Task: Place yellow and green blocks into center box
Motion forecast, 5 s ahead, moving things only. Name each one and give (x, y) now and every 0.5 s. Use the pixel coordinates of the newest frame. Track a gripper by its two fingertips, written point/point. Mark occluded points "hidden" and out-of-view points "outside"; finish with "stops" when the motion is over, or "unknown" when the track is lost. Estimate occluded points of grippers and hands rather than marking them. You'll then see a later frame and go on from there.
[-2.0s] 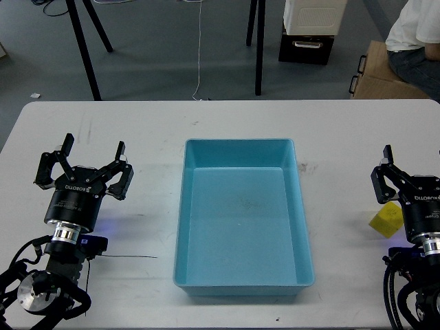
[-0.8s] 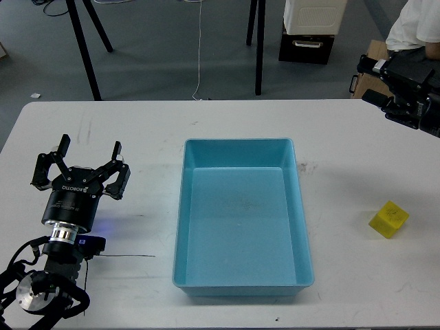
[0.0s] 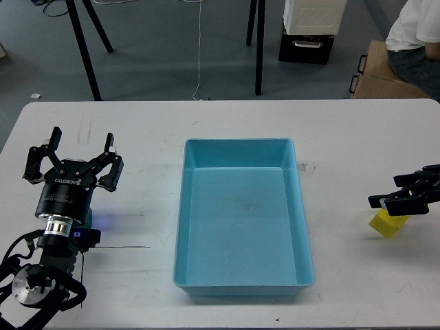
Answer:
yellow block: (389, 219) (389, 219) (388, 219) (388, 219) (387, 220) (358, 163) (304, 123) (255, 172) (244, 209) stops
robot's left gripper: (64, 130)/(112, 136) (64, 131)/(112, 137) (64, 131)/(112, 137) (63, 132)/(111, 138) (47, 124)/(97, 129) (47, 123)/(96, 128) (46, 118)/(96, 124) (46, 114)/(96, 120) (43, 104)/(95, 112) (16, 65)/(64, 96) (46, 43)/(39, 61)
robot's right gripper: (369, 188)/(393, 170) (387, 221)/(411, 201) (379, 230)/(401, 208) (376, 228)/(396, 208) (379, 228)/(388, 219) (377, 151)/(377, 150) (282, 133)/(282, 132) (231, 192)/(231, 190) (239, 224)/(241, 189) (227, 161)/(242, 129) (184, 50)/(211, 41)

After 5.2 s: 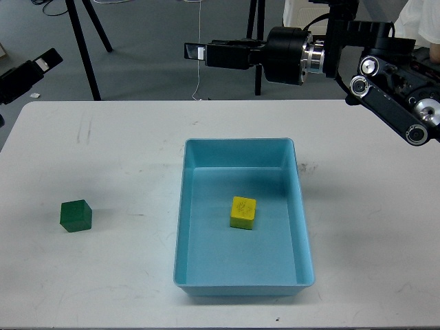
green block: (76, 216) (76, 216) (76, 216) (76, 216) (76, 217) (76, 220) (99, 191) (174, 143) (222, 178) (213, 193) (203, 198)
robot's left gripper: (53, 67)/(31, 71) (57, 173)/(27, 150) (87, 214)/(64, 185) (92, 217)/(70, 191) (89, 220)/(70, 198) (86, 221)/(76, 208) (88, 152)/(83, 146) (191, 136)/(188, 128) (234, 191)/(227, 163) (245, 187)/(233, 148) (220, 72)/(206, 81)
robot's right gripper: (202, 28)/(224, 32) (353, 10)/(339, 44) (410, 67)/(390, 97) (429, 78)/(407, 108) (433, 77)/(411, 107) (435, 77)/(413, 107) outside/(437, 118) outside outside outside outside/(439, 89)

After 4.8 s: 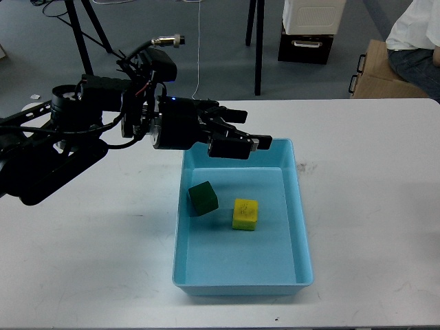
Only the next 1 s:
robot's left gripper: (264, 124)/(240, 106) (131, 52)/(150, 88) (72, 107)/(120, 122)
robot's right gripper: outside outside/(415, 87) (437, 108)/(386, 114)

